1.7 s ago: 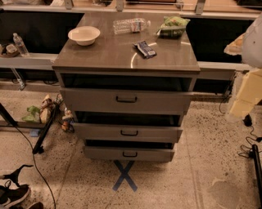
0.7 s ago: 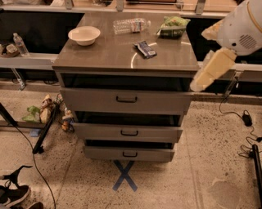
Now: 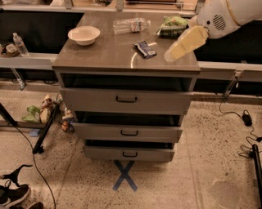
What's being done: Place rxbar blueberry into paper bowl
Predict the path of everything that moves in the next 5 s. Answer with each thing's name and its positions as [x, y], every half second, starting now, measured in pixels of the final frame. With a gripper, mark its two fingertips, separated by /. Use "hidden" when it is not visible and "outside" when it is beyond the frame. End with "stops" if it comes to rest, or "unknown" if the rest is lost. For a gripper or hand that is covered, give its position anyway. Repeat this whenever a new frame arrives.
blue rxbar snack bar: [145, 50] [145, 50] [145, 50] [145, 50] [145, 50] [145, 50] [145, 50] [145, 50] [145, 50] [145, 50] [140, 50]
robot gripper with yellow fingers: [167, 58]/[187, 24] [163, 62]/[184, 31] [154, 62]/[176, 35] [144, 60]/[166, 37] [139, 59]/[161, 39] [138, 59]/[158, 41] [137, 56]/[153, 44] [135, 54]/[150, 45] [132, 56]/[151, 44] [135, 54]/[150, 46] [137, 53]/[143, 48]

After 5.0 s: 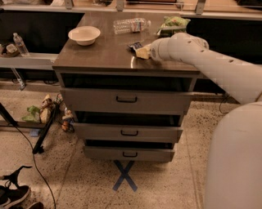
blue rxbar snack bar: [140, 50] [140, 50] [138, 47] [127, 39] [116, 32] [106, 26] [95, 20] [87, 23] [82, 23] [78, 23] [78, 22]
robot gripper with yellow fingers: [137, 53]/[143, 48] [137, 53]/[143, 48] [135, 50]/[140, 45] [125, 42]/[131, 37] [116, 35]/[122, 30] [106, 29]/[112, 23] [96, 23]/[102, 17] [88, 25]/[94, 19] [82, 25]/[87, 20] [77, 24]/[82, 20] [76, 24]/[81, 20]

